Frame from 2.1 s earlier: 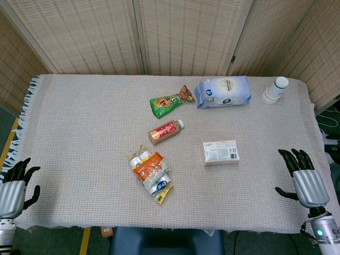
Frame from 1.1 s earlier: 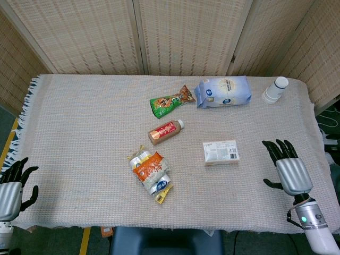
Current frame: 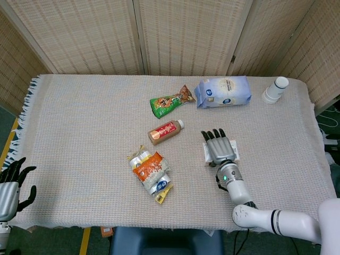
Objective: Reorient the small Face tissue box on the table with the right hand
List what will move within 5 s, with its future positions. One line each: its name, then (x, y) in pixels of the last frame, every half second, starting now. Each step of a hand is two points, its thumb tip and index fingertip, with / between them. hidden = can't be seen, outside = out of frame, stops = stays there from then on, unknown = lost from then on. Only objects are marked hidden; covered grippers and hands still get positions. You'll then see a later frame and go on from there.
small pink Face tissue box: (221, 152) (221, 152) (222, 156) (215, 151) (211, 142) (224, 145) (218, 151) (217, 153) (220, 154) stops
right robot hand: (209, 165)/(201, 131) (211, 168)/(204, 137) (209, 169)/(206, 145) (204, 164)/(202, 140) (202, 154)/(207, 128) (220, 155)/(222, 129) (214, 159)/(217, 135) (214, 161)/(215, 137) (217, 162)/(220, 135) (221, 162)/(219, 135) (227, 160)/(230, 123)

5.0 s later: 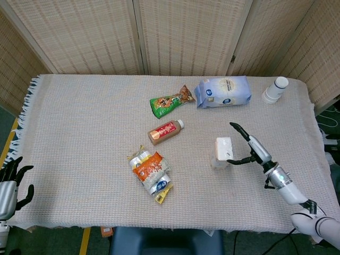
small pink Face tissue box: (222, 154) (222, 154) (222, 154) (222, 154) (222, 154) (222, 154) (222, 154) (222, 154) (222, 153) (221, 152) (214, 145)
left robot hand: (31, 185)/(33, 167) (29, 184)/(31, 166) (27, 184)/(28, 165) stops
right robot hand: (227, 160)/(230, 123) (226, 158)/(224, 118) (223, 163)/(219, 125) (225, 168)/(217, 132) (226, 166)/(220, 131) (225, 166)/(219, 131) (224, 164)/(219, 129) (225, 162)/(220, 132) (224, 161)/(221, 135) (223, 159)/(220, 135) (219, 154)/(218, 129)

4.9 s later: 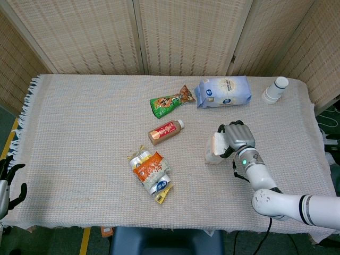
small pink Face tissue box: (217, 148) (201, 133) (220, 138) (215, 151) (213, 152) (217, 156) (220, 156) (221, 153) stops
right robot hand: (220, 156)/(218, 132) (214, 143)/(215, 117) (235, 148)/(237, 124) (228, 159)/(229, 137) (227, 160)/(226, 138) (233, 165)/(231, 143) (235, 164)/(232, 143) (238, 162)/(236, 140) (242, 161)/(242, 135) (250, 159)/(253, 120) (264, 167)/(271, 132)

